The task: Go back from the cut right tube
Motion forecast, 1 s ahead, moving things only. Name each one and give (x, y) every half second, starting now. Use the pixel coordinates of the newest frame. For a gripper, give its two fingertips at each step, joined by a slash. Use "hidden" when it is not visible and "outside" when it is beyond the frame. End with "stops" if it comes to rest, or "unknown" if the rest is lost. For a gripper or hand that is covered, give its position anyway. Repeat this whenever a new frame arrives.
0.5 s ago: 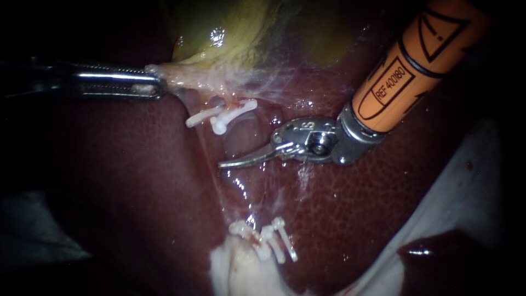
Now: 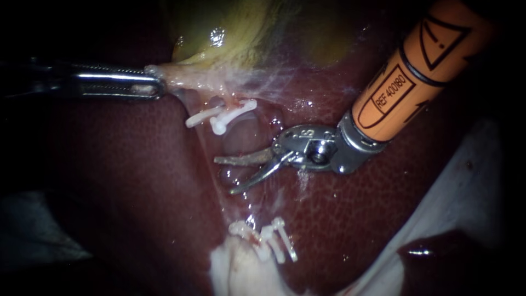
right gripper: (215, 160)/(230, 192) (260, 162)/(265, 204) (317, 138)/(318, 186)

